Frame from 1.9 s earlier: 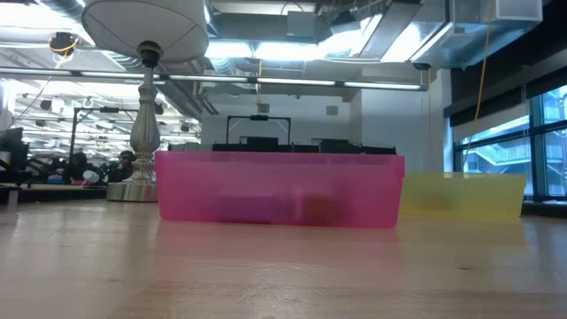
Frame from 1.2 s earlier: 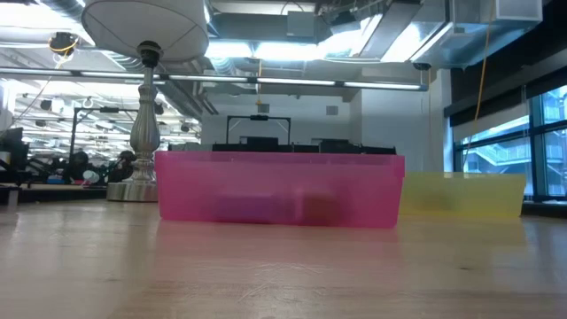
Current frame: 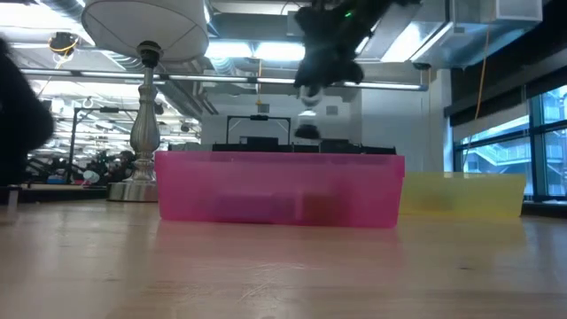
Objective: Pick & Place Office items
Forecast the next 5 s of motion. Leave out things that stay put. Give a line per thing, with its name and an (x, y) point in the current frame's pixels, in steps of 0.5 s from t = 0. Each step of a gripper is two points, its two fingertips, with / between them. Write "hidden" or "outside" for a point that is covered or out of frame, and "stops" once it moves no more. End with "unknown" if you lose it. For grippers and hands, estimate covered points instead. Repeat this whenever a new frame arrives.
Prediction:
clear light bulb with dark base: (308, 112) (268, 161) hidden hidden hidden hidden hidden hidden hidden hidden hidden
robot's right gripper: (301, 84)/(313, 95) (267, 111)/(284, 119) (269, 115)/(281, 121) (273, 95)/(284, 102) (300, 51)/(307, 62) (370, 55)/(377, 69) (403, 56)/(405, 73) (411, 87)/(412, 104) (416, 112)/(418, 128) (418, 126)/(423, 142) (419, 128)/(423, 142)

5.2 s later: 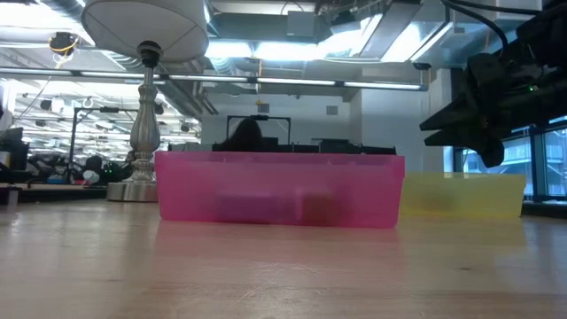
robot's left gripper: outside (204, 15)/(226, 4) (146, 40)/(172, 35) (186, 70)/(197, 46) (178, 90)/(182, 65) (175, 88)/(181, 67) (174, 89)/(180, 67) (161, 58)/(161, 30) (159, 55)/(159, 27) stops
robot's right gripper: (419, 127)/(423, 142) (418, 127)/(423, 141) (418, 127)/(423, 141) (418, 127)/(423, 141) (418, 127)/(423, 141) (418, 127)/(423, 141) (418, 127)/(423, 141) (418, 127)/(423, 141) (419, 123)/(422, 138) (428, 72)/(428, 93) (434, 60)/(432, 81)

